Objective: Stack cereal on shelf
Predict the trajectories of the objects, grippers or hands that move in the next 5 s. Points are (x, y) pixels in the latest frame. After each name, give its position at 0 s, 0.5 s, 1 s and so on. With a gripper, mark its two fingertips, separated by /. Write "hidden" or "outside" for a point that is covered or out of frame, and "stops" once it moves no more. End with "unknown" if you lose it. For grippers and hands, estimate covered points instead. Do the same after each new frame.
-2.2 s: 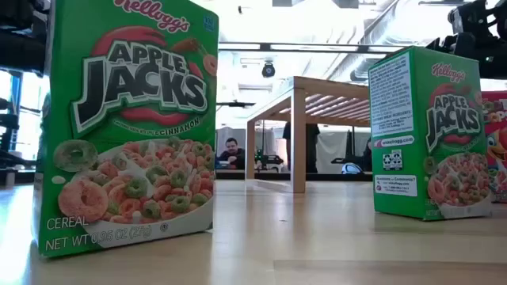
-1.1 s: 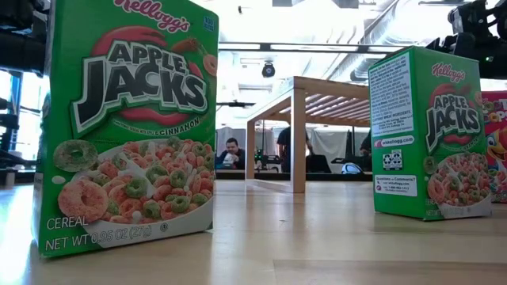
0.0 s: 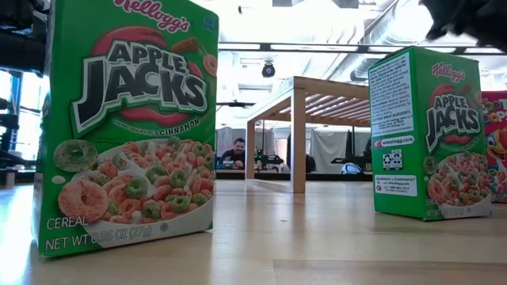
red Froot Loops box: (491, 147) (491, 147) (491, 147) (491, 147) (491, 147) (491, 147) (492, 147) (493, 147) (455, 94) (389, 21) (343, 30)
robot's right gripper: outside outside outside (441, 13)/(426, 38) (490, 56)/(465, 74) (488, 87)/(463, 97) (491, 103)/(465, 110) (484, 105)/(467, 110) (469, 50)/(456, 65) outside (349, 17)/(347, 19)

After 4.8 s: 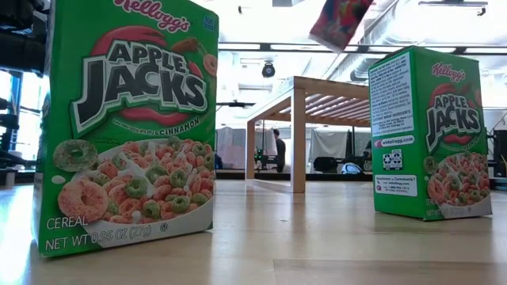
red Froot Loops box: (343, 13) (344, 55) (341, 68) (338, 74) (339, 77) (339, 80) stops
robot's left gripper: (140, 64)/(140, 64) (140, 64)/(140, 64) (140, 64)/(140, 64) (140, 64)/(140, 64) (140, 64)/(140, 64) (140, 64)/(140, 64) (140, 64)/(140, 64) (140, 64)/(140, 64) (140, 63)/(140, 63) (144, 45)/(144, 45) (155, 65)/(155, 65)
robot's right gripper: outside (344, 47)/(342, 48) (344, 56)/(342, 56) (338, 63)/(336, 64) (340, 64)/(338, 64) (334, 46)/(333, 45) (343, 46)/(343, 46) (342, 89)/(342, 89) (348, 101)/(348, 101) (349, 84)/(349, 84) (371, 46)/(364, 57)

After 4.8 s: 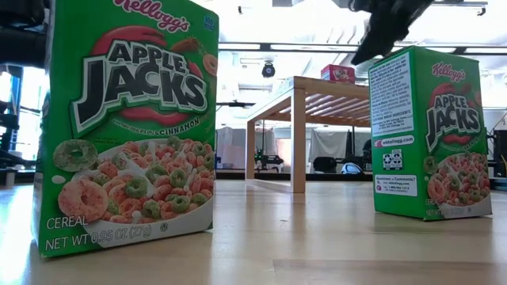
green Apple Jacks box: (429, 133) (429, 133) (429, 133) (429, 133) (375, 52) (303, 25) (303, 70) (302, 73) (303, 75) (303, 77) (303, 79)
robot's left gripper: (152, 56)/(152, 56) (157, 75)/(157, 75) (156, 75)/(157, 75) (156, 77)/(156, 77) (156, 76)/(156, 76) (157, 75)/(157, 74) (157, 73)/(157, 73) (157, 73)/(157, 73) (158, 71)/(158, 71) (173, 35)/(173, 35) (224, 42)/(224, 42)
robot's right gripper: (354, 60)/(354, 61) (404, 35)/(381, 66) (457, 64)/(414, 96) (441, 89)/(403, 108) (377, 8)/(359, 27) (314, 14)/(309, 18) (312, 62)/(309, 64) (311, 68)/(309, 68) (310, 68)/(307, 68) (304, 59)/(303, 58) (310, 29)/(309, 30)

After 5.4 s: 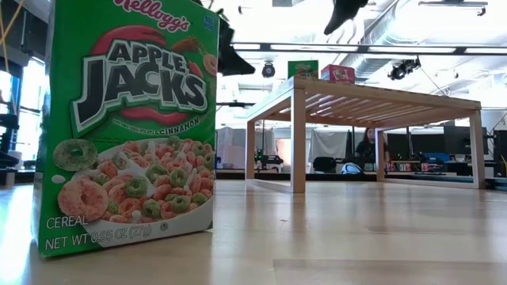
robot's left gripper: (259, 60)/(259, 60) (281, 73)/(281, 73) (288, 77)/(288, 77) (293, 73)/(293, 73) (293, 69)/(293, 69) (295, 64)/(295, 64) (279, 59)/(279, 59) (215, 67)/(215, 67) (196, 101)/(194, 101) (202, 114)/(198, 117) (203, 123)/(197, 127)
robot's right gripper: (326, 36)/(326, 37) (314, 74)/(314, 74) (315, 77)/(315, 77) (315, 77)/(315, 77) (314, 76)/(314, 76) (313, 75)/(313, 75) (313, 57)/(313, 57) (304, 30)/(304, 30) (313, 23)/(313, 23) (315, 29)/(315, 29) (316, 30)/(316, 30)

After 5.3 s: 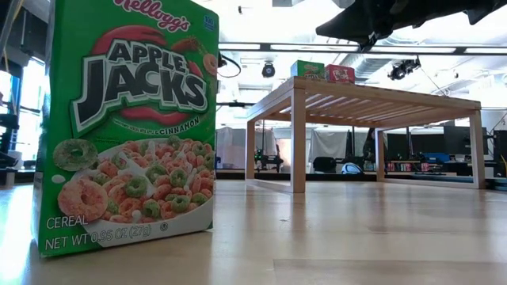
robot's left gripper: (200, 121)/(196, 123) (200, 115)/(197, 117) (198, 116)/(195, 117) (202, 107)/(199, 109) (203, 105)/(201, 106) (205, 103)/(204, 105) (205, 99)/(211, 102) (200, 99)/(207, 105) (209, 106)/(205, 106) (206, 115)/(201, 117) (202, 125)/(198, 127)

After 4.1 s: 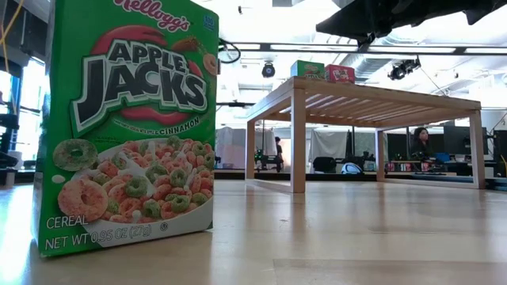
blue Frosted Flakes box: hidden hidden hidden hidden hidden hidden hidden (237, 53) (255, 66) (266, 77) (261, 79)
robot's left gripper: (209, 109)/(205, 109) (205, 115)/(200, 118) (198, 128)/(193, 130) (199, 126)/(193, 127) (197, 121)/(194, 121) (197, 117)/(193, 119) (197, 80)/(196, 80) (219, 28)/(222, 25) (252, 49)/(255, 48) (261, 50)/(264, 49) (266, 45)/(271, 44)

